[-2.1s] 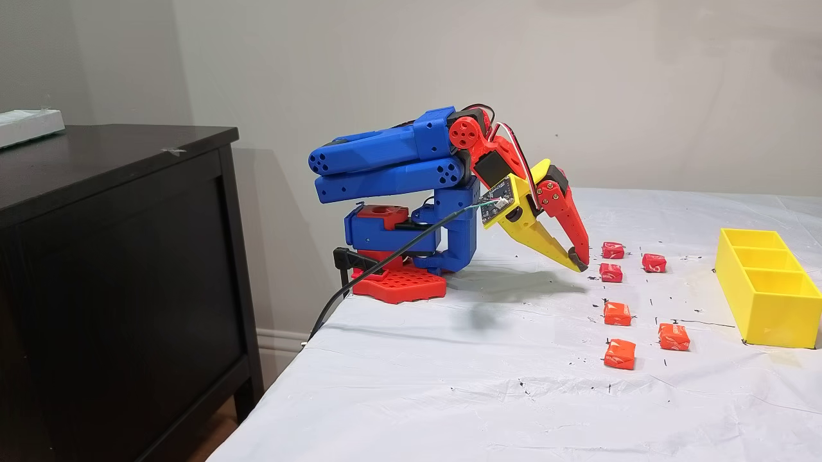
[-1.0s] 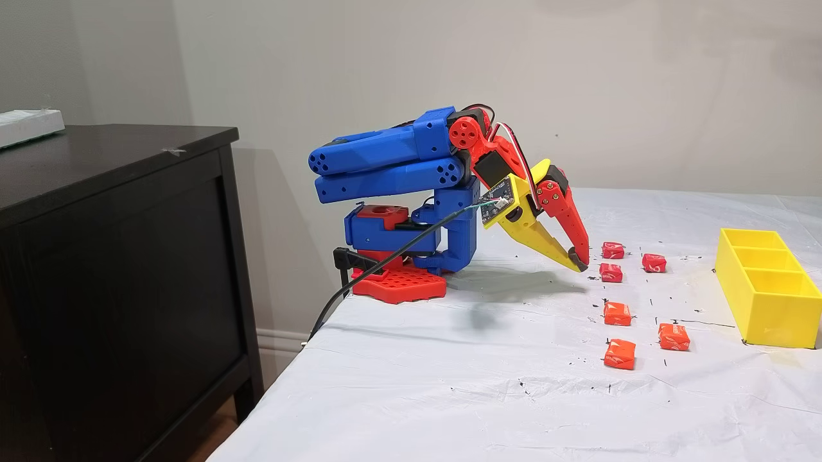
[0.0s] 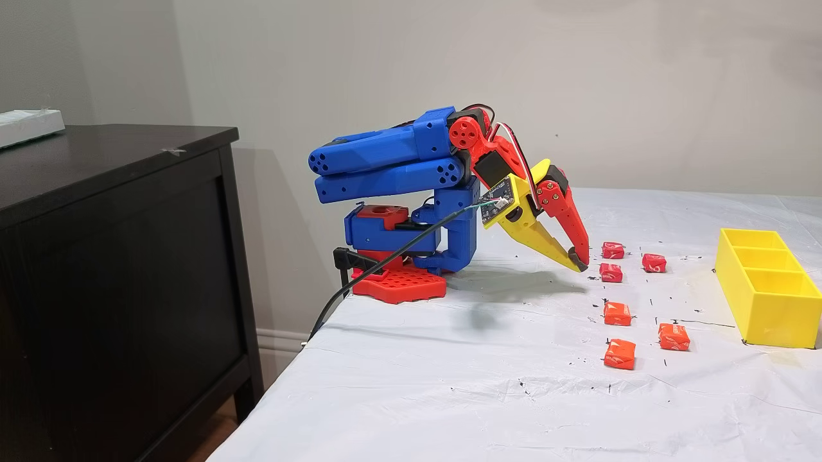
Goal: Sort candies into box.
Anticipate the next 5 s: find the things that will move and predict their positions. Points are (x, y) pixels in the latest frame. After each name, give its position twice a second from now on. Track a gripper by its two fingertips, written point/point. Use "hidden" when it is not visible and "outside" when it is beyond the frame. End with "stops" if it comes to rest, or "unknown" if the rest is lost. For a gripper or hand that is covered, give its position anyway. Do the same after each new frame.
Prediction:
yellow and red gripper: (579, 271)/(586, 267) (581, 270)/(587, 266) (581, 270)/(588, 266) (571, 231)/(578, 228) (571, 196)/(578, 194) (592, 180)/(604, 179) (591, 202)/(618, 199) (590, 223)/(631, 220) (590, 244)/(640, 239) (592, 256)/(637, 251) (597, 254)/(628, 250)

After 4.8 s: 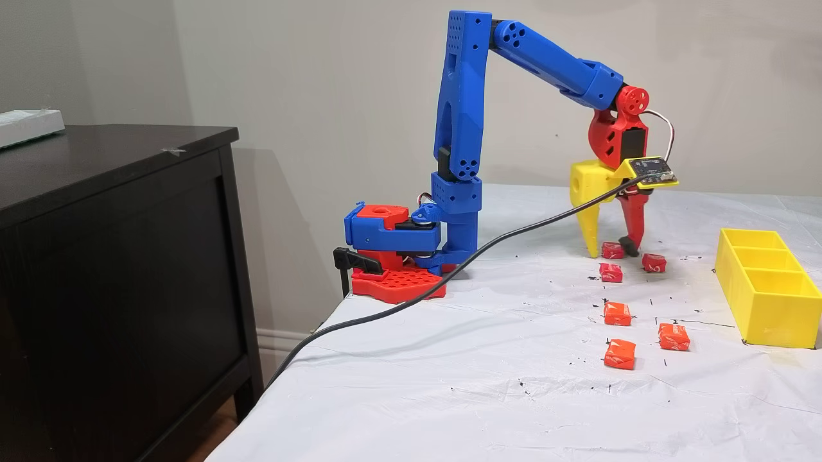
red wrapped candy: (613, 250) (614, 241) (712, 177) (757, 182) (746, 214) (740, 224) hidden hidden hidden hidden hidden
yellow and red gripper: (595, 257)/(632, 253) (601, 249)/(622, 245) (703, 188)/(725, 177) (747, 192)/(771, 179) (736, 224)/(760, 212) (731, 236)/(753, 224) (726, 239)/(771, 220) (716, 227)/(754, 212) (684, 214)/(697, 212) (643, 231)/(675, 230) (634, 250)/(684, 247)

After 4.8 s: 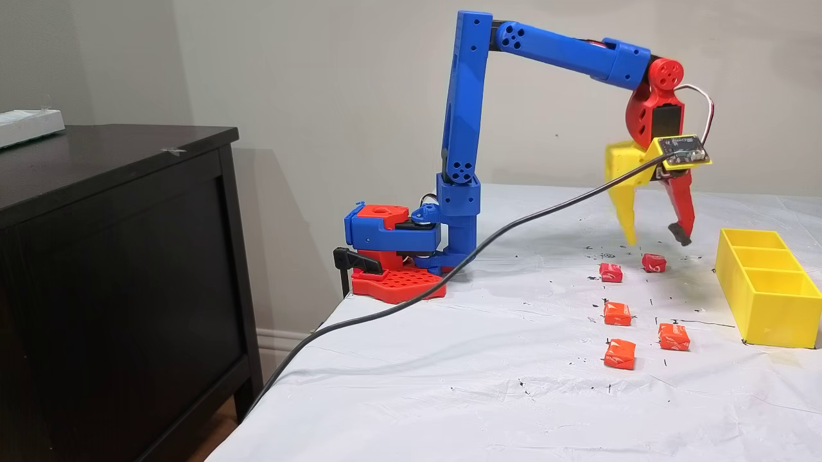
red wrapped candy: (654, 263) (654, 263) (653, 263) (654, 256) (672, 230) (705, 231) (738, 233) (764, 234) hidden hidden hidden
yellow and red gripper: (633, 245)/(683, 243) (634, 256)/(686, 253) (635, 265)/(678, 261) (640, 262)/(663, 257) (660, 239)/(682, 233) (692, 241)/(716, 234) (724, 242)/(749, 235) (749, 243)/(773, 235) (742, 236)/(760, 231) (735, 230)/(747, 227) (696, 233)/(718, 230)

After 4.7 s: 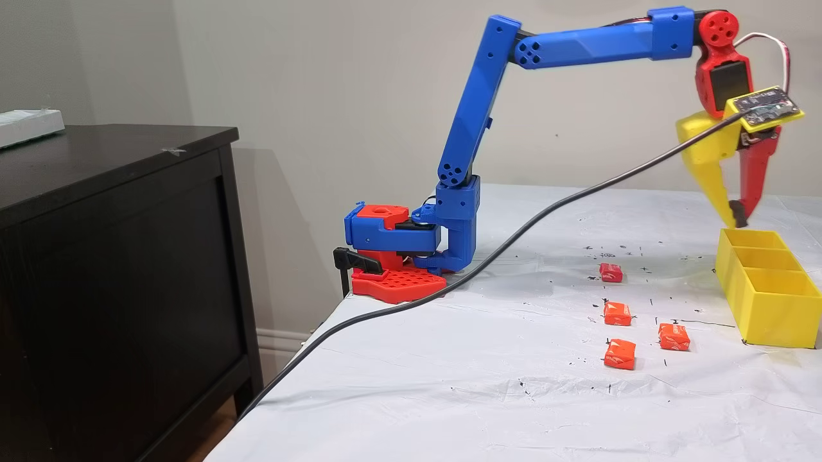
red wrapped candy: (611, 272) (611, 272) (611, 272) (611, 272) (611, 272) (616, 267) (641, 244) (666, 221) (697, 206) (750, 225) (770, 238)
yellow and red gripper: (732, 227)/(742, 226) (672, 237)/(701, 233) (612, 246)/(660, 240) (589, 258)/(642, 249) (589, 270)/(642, 264) (597, 273)/(648, 267) (624, 252)/(667, 244) (651, 230)/(685, 220) (684, 217)/(711, 205) (738, 235)/(765, 224) (757, 249)/(786, 237)

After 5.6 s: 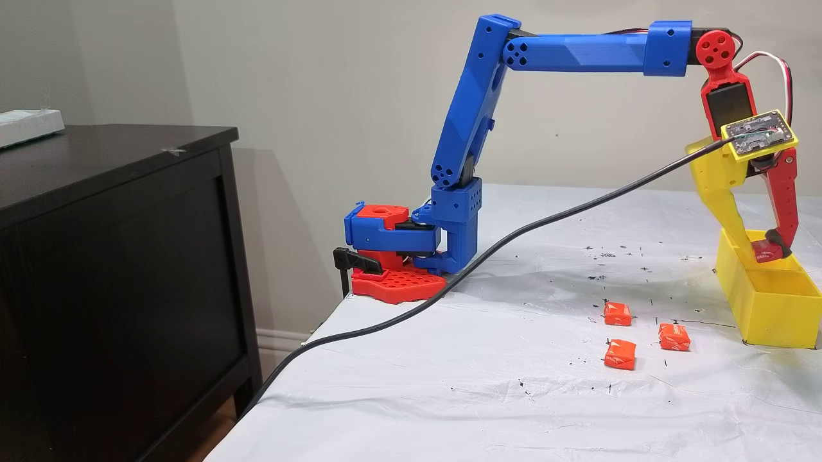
orange wrapped candy: (616, 313) (616, 313) (616, 313) (616, 313) (616, 313) (616, 313) (616, 313) (616, 313) (616, 312) (614, 308) (679, 231)
yellow and red gripper: (753, 263)/(783, 250) (754, 265)/(813, 234) (724, 260)/(764, 240) (682, 254)/(692, 253) (611, 273)/(644, 270) (598, 289)/(664, 285) (593, 307)/(661, 305) (592, 316)/(657, 315) (594, 318)/(648, 316) (600, 316)/(629, 311) (667, 241)/(694, 230)

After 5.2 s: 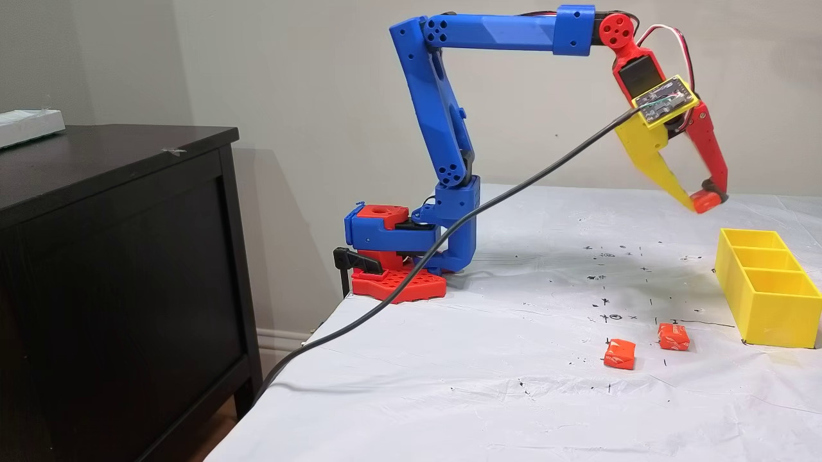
orange wrapped candy: (705, 200) (726, 206) (745, 209) (748, 210) hidden hidden hidden hidden hidden hidden hidden
yellow and red gripper: (694, 212)/(721, 198) (715, 216)/(742, 204) (734, 220)/(761, 207) (735, 221)/(772, 202) (732, 221)/(773, 200) (715, 220)/(728, 215) (684, 234)/(695, 230) (661, 270)/(673, 268) (660, 294)/(694, 293) (652, 313)/(724, 312) (651, 326)/(724, 322)

